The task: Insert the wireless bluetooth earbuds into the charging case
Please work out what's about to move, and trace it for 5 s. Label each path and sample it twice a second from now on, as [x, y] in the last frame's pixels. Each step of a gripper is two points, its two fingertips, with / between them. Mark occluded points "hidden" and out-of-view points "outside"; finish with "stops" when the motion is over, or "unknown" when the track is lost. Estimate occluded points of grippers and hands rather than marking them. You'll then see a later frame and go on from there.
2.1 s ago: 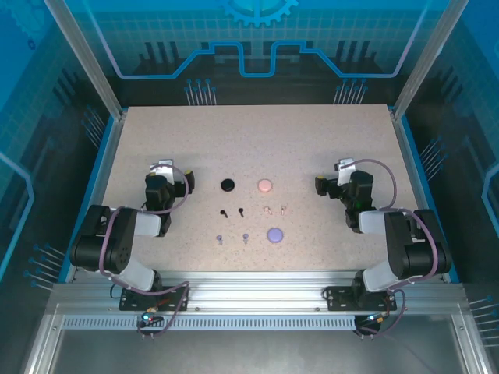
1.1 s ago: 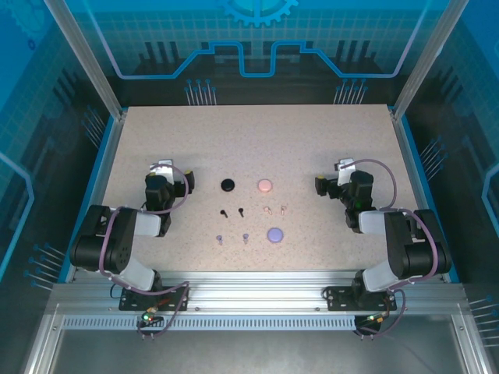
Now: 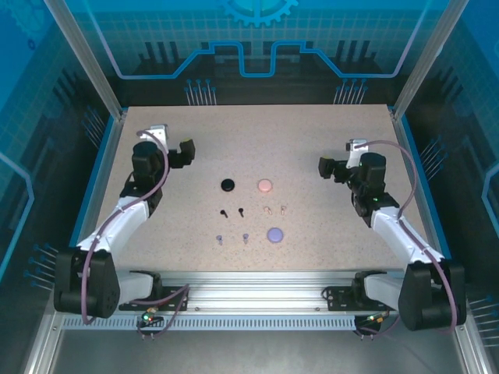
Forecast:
robot's left gripper: [160, 143]/[188, 141] [192, 157]/[219, 157] [194, 169]/[219, 166] stops
robot's right gripper: [325, 158]/[352, 157] [290, 179]/[316, 168] [276, 227]/[303, 219] [261, 236]/[288, 227] [255, 237]/[281, 230] [252, 248]/[277, 239] [255, 238]/[280, 224] [259, 233]/[274, 218] [262, 243]/[275, 227] [264, 243]/[273, 233] [270, 241]/[281, 237]

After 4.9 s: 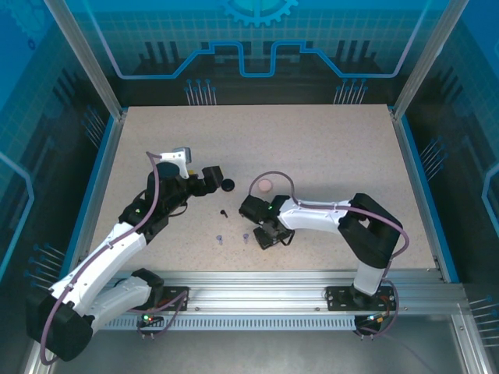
purple earbud charging case: [274, 235] hidden hidden hidden hidden hidden hidden hidden [264, 176] hidden hidden
robot's left gripper: [194, 173]/[218, 169] [197, 174]/[222, 171] [198, 172]/[222, 170] [198, 173]/[223, 170] [200, 173]/[224, 170] [206, 172]/[228, 171] [220, 176]/[238, 177] [237, 178]/[251, 181] [250, 180]/[260, 182] [256, 176]/[263, 178] [260, 175]/[264, 176]
robot's right gripper: [267, 242]/[278, 236] [270, 239]/[287, 237] [268, 241]/[287, 233] [268, 241]/[284, 234] [269, 240]/[281, 236] [269, 222]/[281, 220] [272, 172]/[283, 177] [266, 167]/[275, 175] [261, 165]/[270, 174] stops

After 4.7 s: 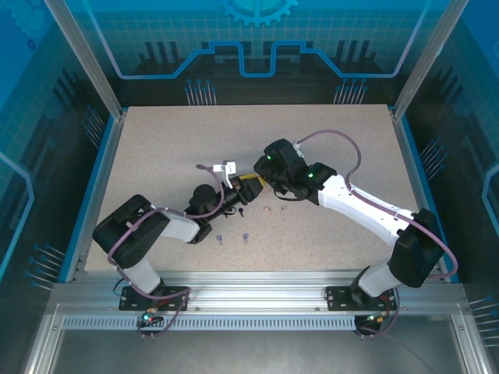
robot's left gripper: [258, 176]/[264, 177] [262, 175]/[264, 175] [260, 176]/[262, 176] [250, 172]/[253, 173] [249, 174]/[251, 175] [252, 178]/[254, 179] stops
robot's right gripper: [261, 167]/[269, 175] [261, 165]/[270, 173] [261, 156]/[278, 171] [276, 159]/[297, 165] [269, 177]/[285, 170] [262, 177]/[275, 170] [259, 174]/[271, 168] [273, 174]/[285, 171] [263, 180]/[275, 174] [254, 168]/[268, 173] [251, 166]/[262, 176]

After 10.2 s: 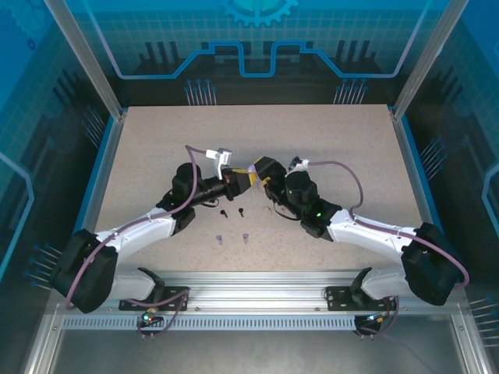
purple earbud charging case: [255, 171] [252, 170] [253, 168] [254, 167] [253, 165] [253, 163] [257, 160] [262, 157] [264, 154] [261, 154] [260, 156]
robot's left gripper: [252, 174]/[255, 175] [250, 172]/[252, 173] [252, 170]/[254, 171] [253, 169]/[254, 169] [252, 169]/[253, 168] [253, 166]/[254, 165] [253, 164]/[253, 164] [247, 164]/[250, 162] [246, 158]/[250, 158] [252, 161]/[254, 163] [255, 158]/[256, 159]
robot's right gripper: [257, 161]/[261, 173] [265, 165]/[271, 180] [264, 164]/[270, 179] [257, 157]/[262, 168] [258, 153]/[262, 159] [253, 158]/[256, 161] [254, 156]/[256, 158] [259, 158]/[260, 159] [267, 148]/[268, 149] [261, 151]/[262, 151] [259, 152]/[260, 153]

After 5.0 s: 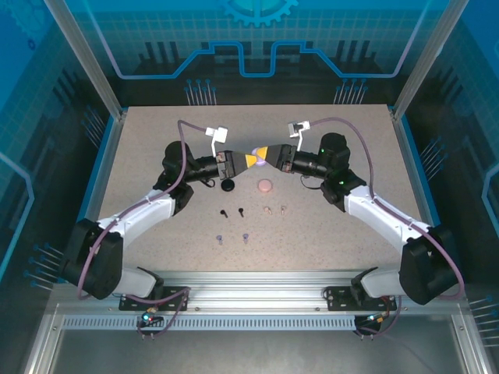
purple earbud charging case: [260, 157] [258, 153] [258, 157] [254, 161] [254, 166] [254, 168] [254, 168] [255, 167] [255, 166] [256, 164] [257, 157]
robot's left gripper: [255, 158]/[256, 159] [255, 155]/[255, 155] [254, 158]/[255, 158] [249, 161]/[250, 161] [250, 168]/[252, 168] [250, 169]/[251, 169] [250, 168]/[251, 169] [251, 168]/[252, 168] [252, 169]/[254, 170] [252, 166]/[254, 167] [246, 154]/[254, 158]
robot's right gripper: [259, 152]/[260, 153] [257, 150]/[258, 151] [256, 148]/[262, 152] [265, 167]/[280, 165] [256, 170]/[273, 166] [266, 168]/[280, 167] [270, 174]/[279, 173] [263, 173]/[269, 172] [262, 171]/[266, 171] [260, 168]/[260, 168] [267, 155]/[267, 155]

